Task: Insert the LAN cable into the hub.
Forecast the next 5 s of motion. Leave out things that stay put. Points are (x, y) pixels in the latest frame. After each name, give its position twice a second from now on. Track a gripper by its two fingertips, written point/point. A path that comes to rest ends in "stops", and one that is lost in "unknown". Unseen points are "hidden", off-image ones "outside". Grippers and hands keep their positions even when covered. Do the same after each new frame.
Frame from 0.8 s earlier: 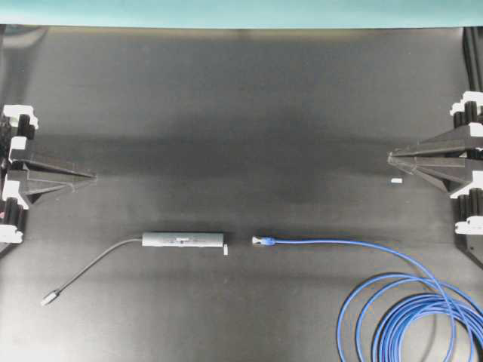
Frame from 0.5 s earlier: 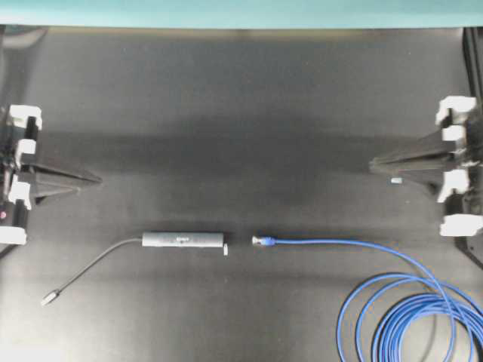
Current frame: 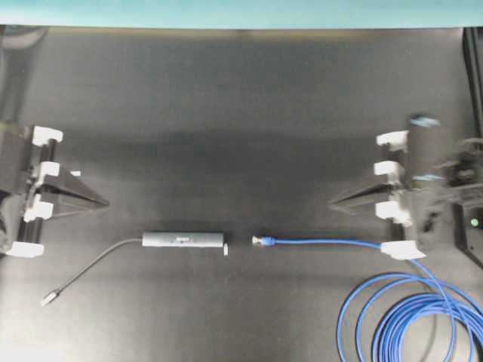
left gripper: (109, 203)/(109, 206) (138, 211)/(137, 228) (167, 220)/(165, 251) (184, 225)/(183, 257) (189, 227)/(188, 252) (187, 226)/(186, 247) stops
right gripper: (330, 202)/(330, 206) (315, 202)/(315, 223) (301, 201)/(300, 239) (298, 201)/(297, 243) (296, 202)/(295, 244) (287, 214)/(286, 254) (276, 227)/(275, 263) (270, 229)/(269, 260) (264, 230)/(263, 256) (270, 239)/(269, 252) (268, 239)/(267, 248)

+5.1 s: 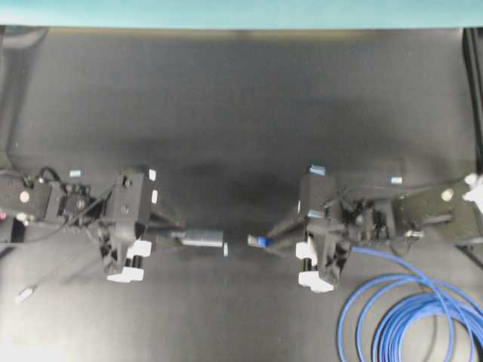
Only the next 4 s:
grey USB hub: (181, 236) (184, 235) (184, 235) (185, 235) (186, 236) (190, 237) (191, 238) (192, 238) (191, 234)
left gripper: (186, 225)/(184, 247) (188, 225)/(187, 247) (189, 225)/(188, 247) (189, 226)/(188, 247) (191, 226)/(190, 247) (195, 228)/(192, 248) (196, 229)/(192, 249) (197, 229)/(194, 249) (196, 225)/(193, 245)
right gripper: (266, 238)/(266, 247) (255, 235)/(253, 246) (249, 235)/(247, 246) (246, 236)/(245, 247) (245, 236)/(243, 247) (244, 238)/(242, 249) (243, 240)/(241, 251) (243, 240)/(240, 251) (241, 231)/(237, 252)

